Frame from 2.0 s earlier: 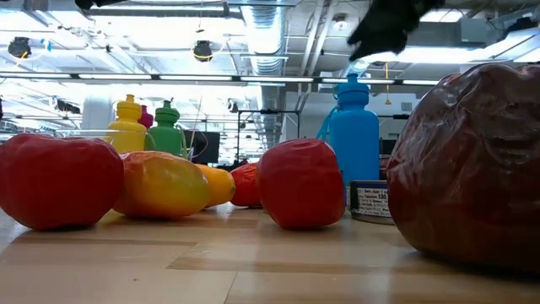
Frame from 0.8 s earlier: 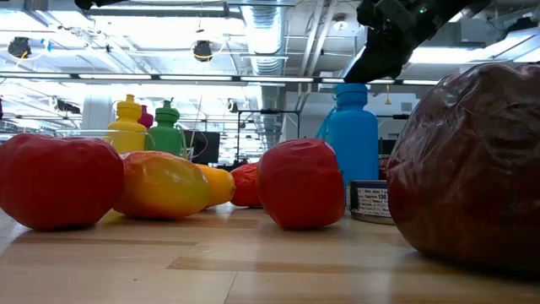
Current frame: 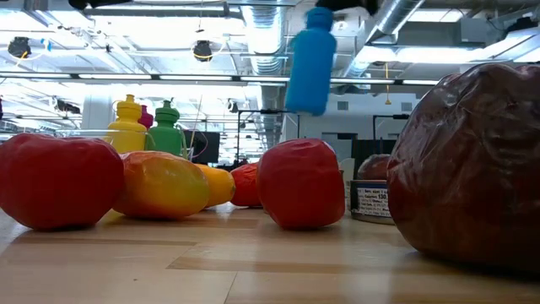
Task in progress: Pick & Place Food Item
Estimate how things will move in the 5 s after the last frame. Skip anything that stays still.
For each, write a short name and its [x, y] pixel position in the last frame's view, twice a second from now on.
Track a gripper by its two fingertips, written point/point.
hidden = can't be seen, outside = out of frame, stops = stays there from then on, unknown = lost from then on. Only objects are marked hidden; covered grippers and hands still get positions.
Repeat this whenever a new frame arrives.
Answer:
blue water bottle: [311, 61] [202, 47] [153, 72] [149, 107] [154, 123] [125, 139] [116, 149] [115, 155] stops
robot's right gripper: [316, 11]/[318, 13] outside [174, 28]/[176, 31] [162, 54]/[165, 56] [167, 69]/[170, 71] [166, 68]/[173, 74] [179, 31]/[189, 41] outside outside outside outside

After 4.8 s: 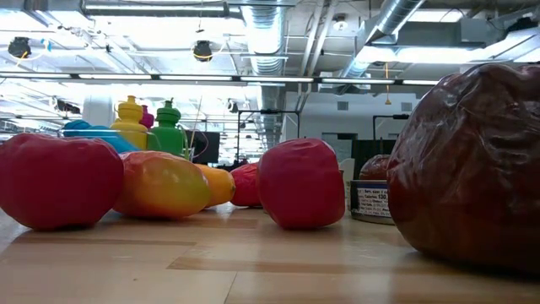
robot's left gripper: outside outside outside [98, 61]/[114, 55] [65, 86]/[99, 81] [49, 105]/[87, 97] [62, 121]/[100, 114] [60, 120]/[97, 112] [63, 121]/[100, 112] [66, 125]/[102, 119] [74, 127]/[97, 124]

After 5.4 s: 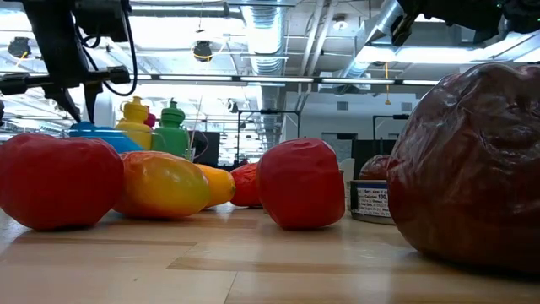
blue water bottle: [121, 156] [124, 156] [127, 155] [127, 155] [127, 155] [127, 155] [127, 155] [127, 155] [129, 155] [142, 154] [157, 151]
yellow water bottle: [133, 153] [135, 153] [137, 153] [137, 153] [137, 153] [137, 153] [137, 153] [137, 153] [138, 153] [148, 153] [162, 153]
green water bottle: [170, 154] [172, 154] [173, 155] [173, 155] [173, 155] [173, 155] [173, 155] [173, 155] [175, 155] [183, 155] [189, 155]
clear plastic bin: [130, 168] [132, 168] [135, 168] [135, 168] [135, 168] [135, 168] [135, 168] [135, 168] [137, 168] [145, 168] [157, 168]
robot's left gripper: [82, 125]/[89, 124] [106, 108]/[106, 108] [124, 84]/[124, 84] [130, 88]/[130, 88] [118, 92]/[125, 88] [87, 93]/[108, 96] [87, 103]/[114, 103] [76, 126]/[106, 124] [80, 132]/[109, 130] [90, 130]/[113, 125] [122, 119]/[137, 112]

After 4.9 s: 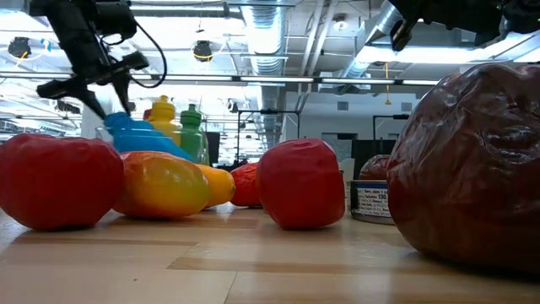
blue water bottle: [155, 152] [166, 146] [158, 152] [155, 155] [155, 155] [155, 155] [155, 155] [155, 155] [155, 155] [160, 155] [162, 155]
yellow water bottle: [160, 153] [171, 152] stops
clear plastic bin: [154, 168] [166, 169] stops
robot's left gripper: [112, 123]/[129, 116] [160, 95]/[164, 91] [172, 60]/[172, 60] [119, 72]/[123, 67] [102, 103]/[109, 94] [108, 107]/[110, 99] [109, 119]/[108, 111] [99, 128]/[96, 120] [106, 130]/[102, 123] [102, 136]/[99, 133] [103, 133]/[103, 132]
robot's right gripper: outside outside outside [373, 4]/[371, 10] [375, 6]/[369, 20] [375, 6]/[369, 20] [374, 7]/[368, 21] [372, 9]/[367, 22] stops

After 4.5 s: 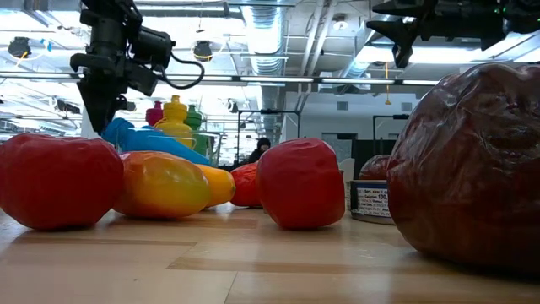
robot's left gripper: [102, 136]/[99, 133] [103, 133]/[103, 132] [105, 111]/[105, 111] [115, 100]/[115, 99] [122, 118]/[116, 109] [119, 132]/[113, 127] [120, 130]/[118, 129] [112, 125]/[112, 125] [111, 112]/[111, 112] [111, 84]/[113, 82] [107, 124]/[124, 113]
robot's right gripper: [371, 10]/[367, 24] [371, 10]/[367, 24] [371, 10]/[367, 24] [371, 10]/[367, 23] [371, 11]/[367, 24] [371, 10]/[367, 24] [371, 10]/[367, 23] [371, 10]/[367, 24] [371, 8]/[367, 22] [313, 21]/[313, 35] [263, 8]/[263, 30]

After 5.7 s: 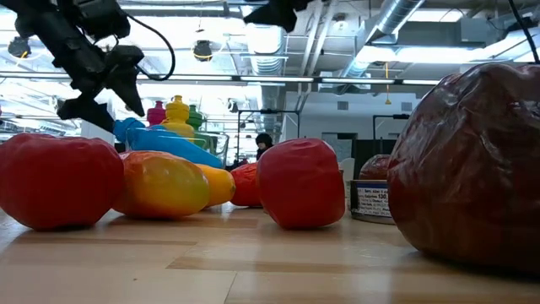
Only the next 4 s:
blue water bottle: [171, 155] [181, 152] [183, 149] [185, 154] [185, 155] [185, 155] [185, 155] [191, 153] [197, 150]
clear plastic bin: [177, 168] [186, 168] [192, 169] [193, 169] [193, 169] [193, 169] [193, 169] [197, 169] [200, 169]
robot's left gripper: [122, 135]/[143, 117] [131, 125]/[141, 112] [157, 97]/[158, 95] [171, 51]/[171, 51] [113, 81]/[113, 81] [93, 107]/[93, 107] [118, 129]/[118, 129] [143, 123]/[143, 123] [156, 109]/[156, 109]
robot's right gripper: [245, 1]/[246, 22] [245, 1]/[246, 22] [245, 1]/[246, 22] [220, 11]/[225, 29] [163, 54]/[173, 66] [155, 101]/[167, 109] [161, 109]/[173, 113] [160, 108]/[172, 112] [160, 114]/[172, 117]

